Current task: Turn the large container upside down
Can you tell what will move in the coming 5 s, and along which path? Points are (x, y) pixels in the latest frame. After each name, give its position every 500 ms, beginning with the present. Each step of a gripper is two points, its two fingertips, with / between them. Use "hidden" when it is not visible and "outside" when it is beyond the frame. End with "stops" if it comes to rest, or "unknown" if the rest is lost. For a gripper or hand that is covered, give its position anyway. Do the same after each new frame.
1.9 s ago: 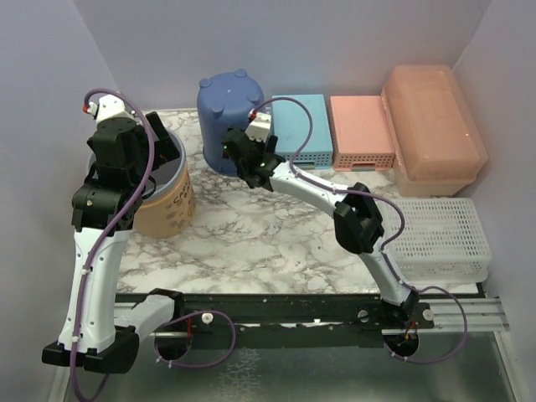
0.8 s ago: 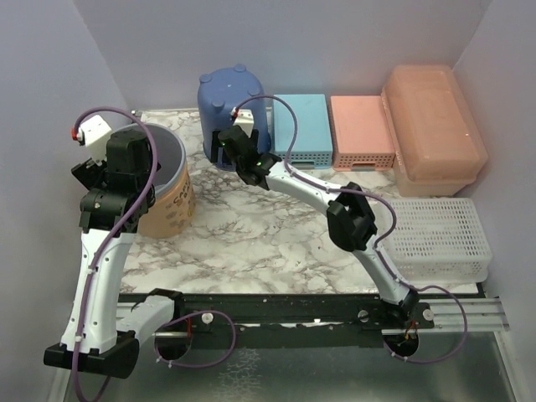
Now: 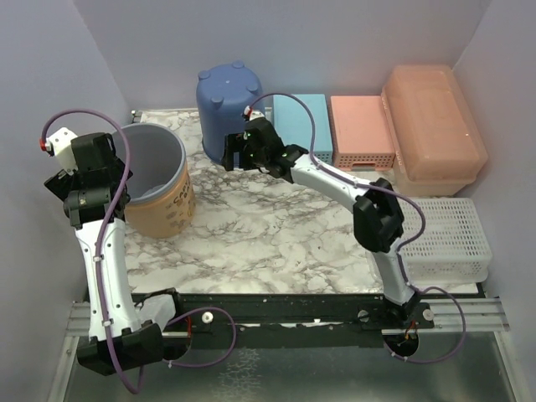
grey bucket: (152, 176) (153, 175) (157, 174) (182, 179) (197, 181) (199, 181) (198, 181) (194, 181) (193, 180) (192, 180) (190, 175)
orange printed bucket: (154, 183) (155, 182) (159, 181) (184, 186) (198, 187) (200, 188) (199, 188) (197, 188) (195, 188) stops
robot's left gripper: (80, 198)/(110, 174) (95, 197)/(113, 183) (105, 190)/(108, 188) (133, 178)/(135, 177) (152, 173)/(153, 172) (153, 173)/(154, 172) (152, 174)/(153, 174) (145, 178)/(156, 173) (147, 176)/(148, 175) stops
robot's right gripper: (223, 163)/(246, 160) (238, 179)/(260, 177) (248, 181)/(270, 180) (253, 183)/(275, 182) (240, 169)/(255, 170) (233, 173)/(244, 175) (235, 176)/(238, 177) (232, 176)/(234, 177) (233, 175)/(236, 176) (227, 169)/(235, 174) (231, 170)/(232, 171)

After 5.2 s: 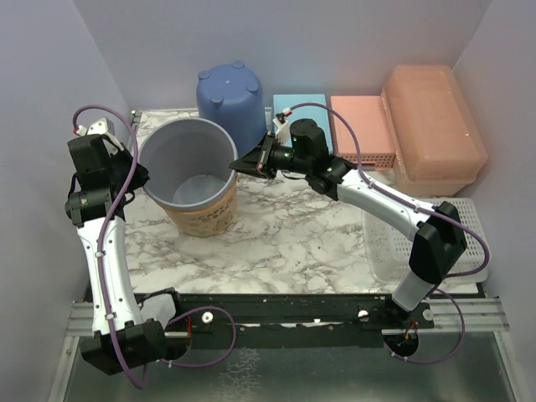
grey bucket: (189, 172) (184, 168) (171, 157) (160, 145) (156, 136) (166, 120) (192, 106) (250, 132) (270, 176) (274, 180) (278, 183)
orange printed bucket: (192, 183) (187, 182) (177, 177) (169, 173) stops
robot's left gripper: (147, 170)/(147, 170) (136, 167)/(137, 167) (120, 164)/(121, 164) (105, 154)/(106, 153) (100, 143)/(101, 142) (109, 122)/(110, 122) (136, 104)/(137, 104) (201, 127)/(201, 127) (229, 163)/(229, 163) (232, 175)/(234, 174) (229, 171)/(243, 166)
robot's right gripper: (231, 169)/(232, 169) (227, 166)/(228, 167) (218, 161)/(218, 161) (214, 151)/(214, 151) (215, 147)/(215, 147) (227, 140)/(227, 140) (254, 135)/(254, 135) (290, 154)/(290, 154) (309, 188)/(310, 190) (307, 198)/(312, 205) (312, 192)/(317, 198)

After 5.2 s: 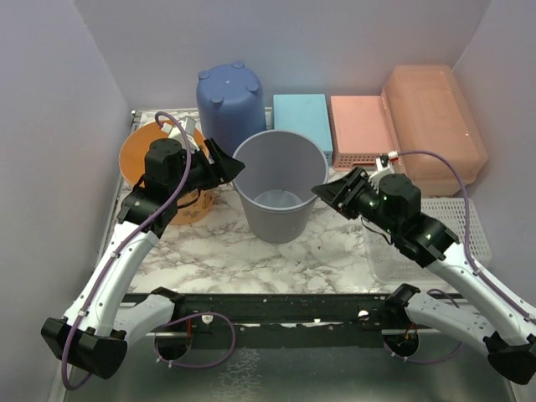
grey bucket: (280, 184) (279, 184) (278, 184) (274, 186) stops
robot's left gripper: (227, 170)/(244, 164) (220, 174)/(242, 168) (205, 179)/(230, 171) (185, 187)/(212, 179) (192, 183)/(219, 176) (210, 171)/(234, 164) (223, 178)/(241, 174) (228, 181)/(233, 180) (226, 182)/(231, 181) (226, 183)/(230, 182) (223, 182)/(236, 179)
robot's right gripper: (314, 187)/(322, 195) (328, 166)/(341, 172) (318, 179)/(324, 185) (317, 179)/(319, 182) stops

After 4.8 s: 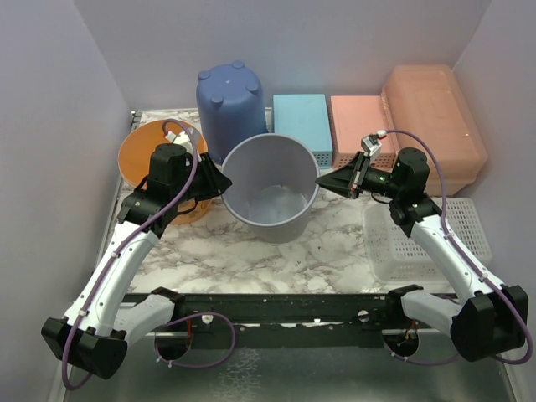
grey bucket: (271, 186) (271, 186) (284, 182) (301, 179) (312, 196) (316, 212) (313, 214) (309, 211) (303, 210) (296, 204) (294, 205)
robot's left gripper: (225, 183)/(231, 181) (219, 182)/(240, 178) (208, 181)/(234, 175) (201, 178)/(228, 171) (200, 178)/(228, 171) (197, 177)/(225, 169) (193, 176)/(221, 168) (187, 175)/(216, 166) (170, 174)/(200, 162) (159, 175)/(189, 160) (158, 175)/(189, 160)
robot's right gripper: (317, 181)/(317, 182) (318, 181)/(318, 182) (324, 176)/(324, 176) (333, 167)/(333, 167) (324, 174)/(324, 174) (297, 198)/(297, 198) (285, 206)/(286, 206) (276, 214)/(276, 213) (257, 225)/(257, 225) (243, 238)/(243, 238) (257, 249)/(257, 249)

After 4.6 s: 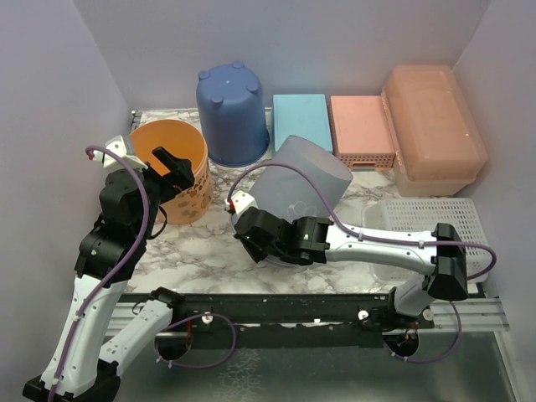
grey bucket: (294, 203) (294, 206) (293, 210) (289, 214) (288, 216) (288, 216) (288, 216) (288, 216) (288, 216) (275, 214) (251, 209)
orange printed bucket: (168, 171) (168, 171) (168, 171) (168, 171) (168, 171) (168, 171) (168, 171) (168, 171) (167, 172) (159, 181) (143, 200)
robot's left gripper: (158, 175)/(189, 160) (158, 175)/(189, 160) (157, 175)/(188, 160) (158, 175)/(188, 160) (154, 180)/(184, 163) (140, 183)/(173, 165) (110, 188)/(141, 166) (105, 194)/(130, 174) (118, 190)/(132, 179) (115, 191)/(116, 190) (99, 215)/(100, 214)
robot's right gripper: (247, 243)/(247, 243) (260, 253)/(260, 253) (256, 256)/(257, 255) (244, 257)/(248, 252) (264, 217)/(276, 203) (297, 191)/(328, 180) (315, 174)/(343, 173) (314, 182)/(341, 180) (314, 186)/(339, 186) (297, 191)/(316, 193) (268, 175)/(284, 180)

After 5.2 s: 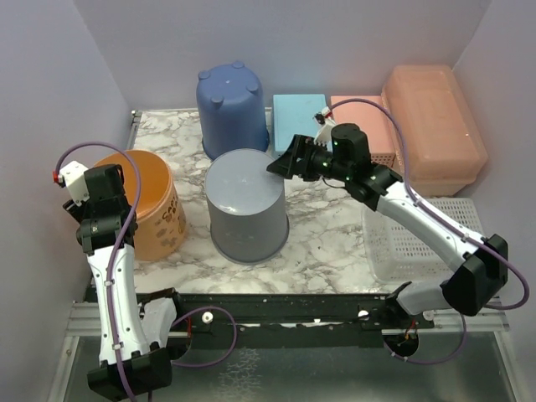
grey bucket: (247, 206) (247, 206) (247, 206) (221, 187) (213, 181) (213, 181) (213, 181) (197, 170) (181, 160) (170, 150) (164, 140)
orange printed bucket: (136, 205) (134, 207) (134, 207) (131, 208) (131, 208) (131, 208) (131, 208) (126, 209) stops
robot's left gripper: (90, 223)/(101, 213) (67, 217)/(97, 189) (98, 176)/(128, 152) (134, 159)/(162, 142) (174, 153)/(199, 147) (250, 178)/(276, 183) (254, 183)/(285, 187) (219, 174)/(251, 175) (192, 168)/(225, 166) (166, 159)/(198, 153) (152, 147)/(181, 139)
robot's right gripper: (269, 168)/(287, 169) (294, 205)/(308, 193) (282, 230)/(292, 221) (241, 194)/(253, 187) (256, 187)/(273, 181) (340, 172)/(364, 183) (372, 178)/(393, 195) (353, 183)/(376, 197) (351, 184)/(374, 197) stops

